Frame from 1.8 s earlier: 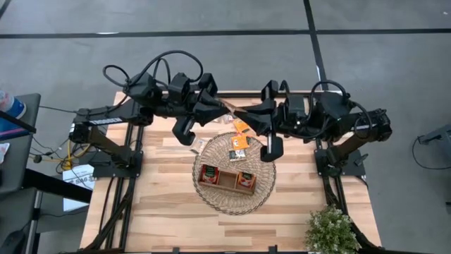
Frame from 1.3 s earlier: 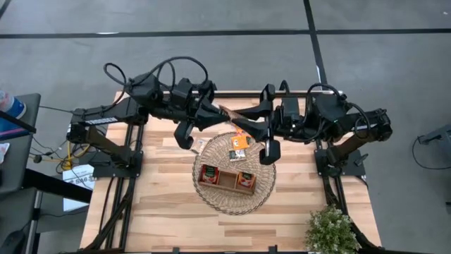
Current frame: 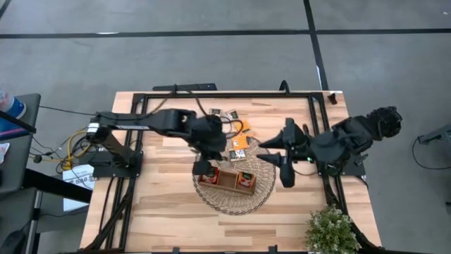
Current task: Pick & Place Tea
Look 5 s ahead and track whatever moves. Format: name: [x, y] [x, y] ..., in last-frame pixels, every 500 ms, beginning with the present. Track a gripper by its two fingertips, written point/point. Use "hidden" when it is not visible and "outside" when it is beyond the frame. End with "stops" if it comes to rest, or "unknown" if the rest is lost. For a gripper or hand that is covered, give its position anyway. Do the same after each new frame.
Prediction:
beige tea bag: [221, 161] [228, 169] [228, 171] [228, 172] stops
robot's left gripper: [221, 160]/[221, 160] [227, 167]/[227, 167] [227, 172]/[227, 172] [225, 172]/[225, 172] [227, 173]/[227, 173] [227, 172]/[226, 175] [226, 171]/[225, 176] [229, 163]/[227, 170] [229, 158]/[228, 165] [216, 142]/[216, 148] [214, 139]/[214, 145]
robot's right gripper: [257, 156]/[258, 147] [266, 161]/[267, 157] stops

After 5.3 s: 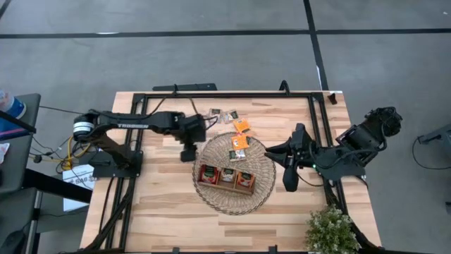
beige tea bag: [199, 146] [199, 146] hidden hidden hidden hidden [199, 145] [211, 153] [223, 171] [228, 172] [228, 172]
robot's left gripper: [197, 142]/[197, 148] [193, 144]/[192, 150] [196, 145]/[195, 151] [196, 145]/[195, 153] [195, 150]/[195, 152] [190, 146]/[190, 146] [196, 144]/[196, 144] [206, 151]/[206, 151] [218, 170]/[218, 170] [222, 172]/[222, 172] [223, 173]/[223, 173]
robot's right gripper: [264, 154]/[265, 151] [261, 147]/[262, 144] [259, 144]/[260, 141] [258, 144]/[259, 141] [258, 144]/[259, 141] [258, 144]/[259, 141] [258, 147]/[259, 144] [262, 157]/[263, 153] stops

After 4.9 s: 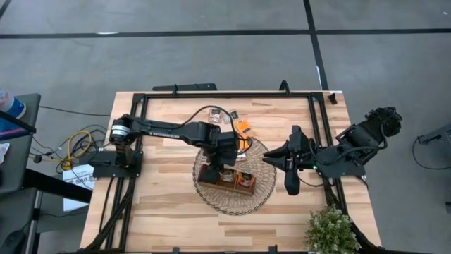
robot's left gripper: [223, 172]/[223, 172] [223, 173]/[223, 173] [223, 174]/[223, 174] [226, 171]/[226, 171] [225, 164]/[223, 171] [222, 125]/[223, 133] [211, 102]/[218, 106] [208, 107]/[215, 110] [209, 108]/[215, 112] [209, 112]/[215, 115] [210, 114]/[211, 114]
robot's right gripper: [263, 160]/[263, 156] [263, 160]/[263, 156] [263, 160]/[263, 156] [263, 160]/[263, 156] [263, 160]/[263, 156] [263, 160]/[263, 156] [256, 158]/[257, 154] [253, 156]/[254, 152] [252, 152]/[253, 149] [248, 149]/[249, 146] [248, 148]/[249, 145]

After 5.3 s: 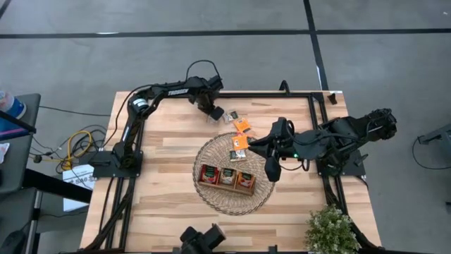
beige tea bag: [214, 116] [215, 118] [213, 109] [213, 104] [215, 103] [218, 103] [220, 101] [220, 102] [220, 104] [220, 113] [220, 119]
robot's left gripper: [209, 116]/[209, 116] [211, 112]/[211, 112] [209, 104]/[209, 104] [205, 100]/[205, 100] [207, 97]/[207, 97] [209, 99]/[209, 99] [210, 96]/[210, 96] [210, 96]/[210, 96] [207, 94]/[207, 94] [207, 97]/[207, 107] [214, 105]/[213, 116]
robot's right gripper: [248, 148]/[249, 145] [248, 148]/[249, 145] [253, 142]/[255, 139] [245, 129]/[250, 120] [230, 112]/[234, 100] [218, 114]/[221, 103] [218, 110]/[220, 103] [219, 107]/[219, 106] [220, 108]/[220, 108] [221, 118]/[221, 118] [221, 121]/[221, 121]

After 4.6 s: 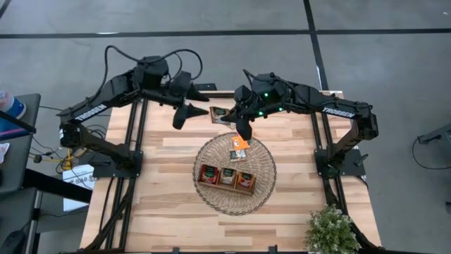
beige tea bag: [220, 116] [220, 120] [220, 124] [219, 129] [225, 153] [227, 165] [228, 172] [228, 173] stops
robot's left gripper: [209, 101]/[209, 112] [215, 107]/[215, 117] [217, 118]/[217, 118] [216, 128]/[216, 128] [223, 149]/[223, 149] [226, 171]/[226, 171] [228, 174]/[228, 174] [228, 173]/[228, 173] [228, 174]/[228, 174] [229, 170]/[229, 177] [223, 153]/[225, 160]
robot's right gripper: [221, 119]/[221, 119] [221, 123]/[221, 123] [221, 125]/[221, 125] [242, 127]/[243, 119] [255, 135]/[257, 126] [251, 144]/[253, 136] [250, 144]/[252, 137] [250, 143]/[252, 135] [250, 143]/[251, 135] [249, 143]/[251, 135] [250, 151]/[251, 143]

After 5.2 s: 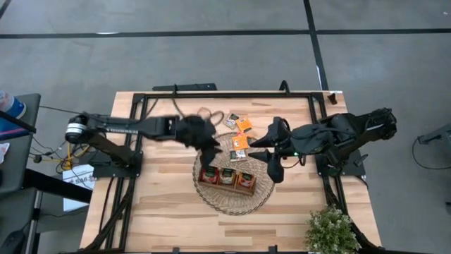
robot's left gripper: [220, 145]/[222, 150] [220, 115]/[223, 120] [219, 121]/[218, 127] [225, 114]/[224, 119] [218, 117]/[218, 119] [203, 107]/[203, 109] [197, 105]/[197, 107] stops
robot's right gripper: [249, 155]/[250, 147] [237, 165]/[238, 157] [233, 159]/[236, 152] [230, 143]/[233, 137] [240, 136]/[244, 131] [240, 141]/[249, 134] [239, 151]/[248, 145] [239, 156]/[249, 152] [236, 158]/[246, 154] stops

